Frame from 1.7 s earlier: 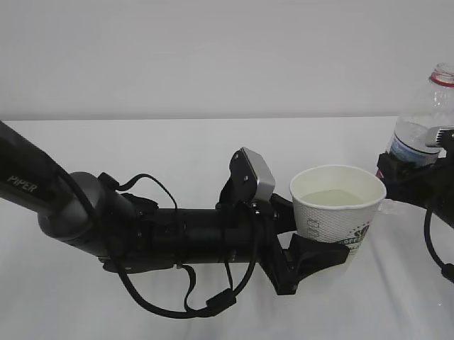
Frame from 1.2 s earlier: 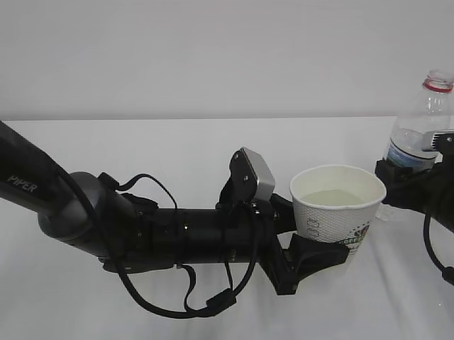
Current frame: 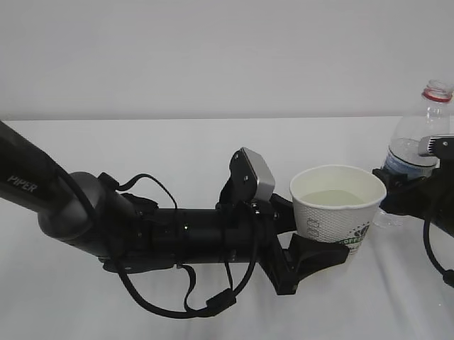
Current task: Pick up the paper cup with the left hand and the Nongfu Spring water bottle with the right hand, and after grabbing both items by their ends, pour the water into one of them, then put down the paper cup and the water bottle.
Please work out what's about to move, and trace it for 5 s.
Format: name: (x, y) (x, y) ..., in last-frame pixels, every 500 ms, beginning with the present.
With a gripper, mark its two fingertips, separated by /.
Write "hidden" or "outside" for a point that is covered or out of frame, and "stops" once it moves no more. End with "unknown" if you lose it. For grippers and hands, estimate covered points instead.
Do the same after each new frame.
white paper cup: (335, 218) (335, 218) (334, 219) (334, 219) (334, 219) (334, 219) (334, 219) (332, 215) (326, 201) (293, 172) (256, 161)
robot's left gripper: (322, 223)/(342, 250) (322, 223)/(342, 250) (322, 224)/(341, 250) (322, 224)/(341, 250) (322, 224)/(341, 250) (322, 224)/(341, 250) (321, 224)/(341, 250) (320, 221)/(340, 246) (314, 208)/(336, 231) (284, 179)/(306, 196) (252, 161)/(272, 174)
robot's right gripper: (379, 177)/(413, 175) (374, 175)/(411, 172) (371, 174)/(412, 170) (376, 184)/(419, 181) (390, 208)/(434, 206) (411, 175)/outside (434, 149)/outside (447, 130)/outside (448, 140)/outside (446, 143)/outside (445, 150)/outside

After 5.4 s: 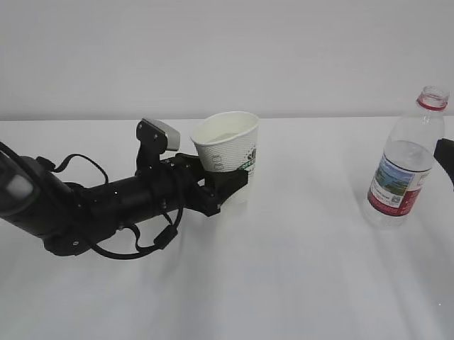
white paper cup: (228, 155) (201, 150) (185, 147) (169, 148) (145, 143) (122, 138) (110, 140) (104, 143) (105, 146) stops
robot's left gripper: (222, 165)/(242, 175) (197, 160)/(216, 168) (183, 154)/(203, 164) (162, 157)/(183, 164) (133, 151)/(156, 156) (116, 149)/(140, 153) (98, 155)/(123, 156) (96, 156)/(121, 157) (98, 158)/(123, 158) stops
robot's right gripper: (445, 149)/outside (445, 150)/outside (445, 150)/outside (445, 156)/outside (441, 163)/outside stops

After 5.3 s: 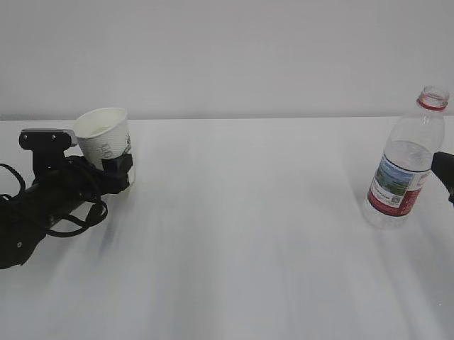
white paper cup: (107, 147) (106, 148) (106, 150) (106, 150) (105, 150) (104, 152) (101, 156) (102, 159) stops
robot's left gripper: (99, 159)/(126, 159) (98, 159)/(129, 159) (97, 159)/(129, 159) (96, 159)/(127, 158) (97, 159)/(126, 158) (96, 163)/(124, 162) (92, 170)/(123, 170) (90, 180)/(125, 179) (90, 185)/(126, 184) (87, 195)/(123, 193) (77, 197)/(114, 195)

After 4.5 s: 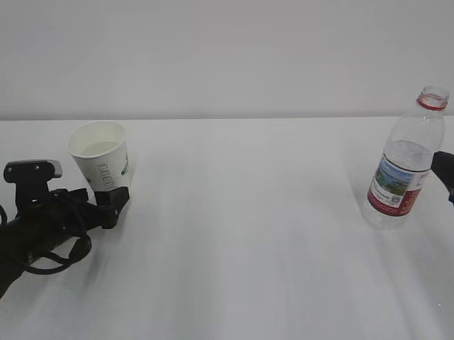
robot's left gripper: (86, 195)/(123, 193) (76, 198)/(114, 195) (54, 201)/(93, 199) (37, 159)/(78, 156) outside/(42, 96) outside/(17, 104) outside outside outside stops
robot's right gripper: (441, 162)/outside (441, 162)/outside (441, 160)/outside (449, 105)/outside outside outside outside stops

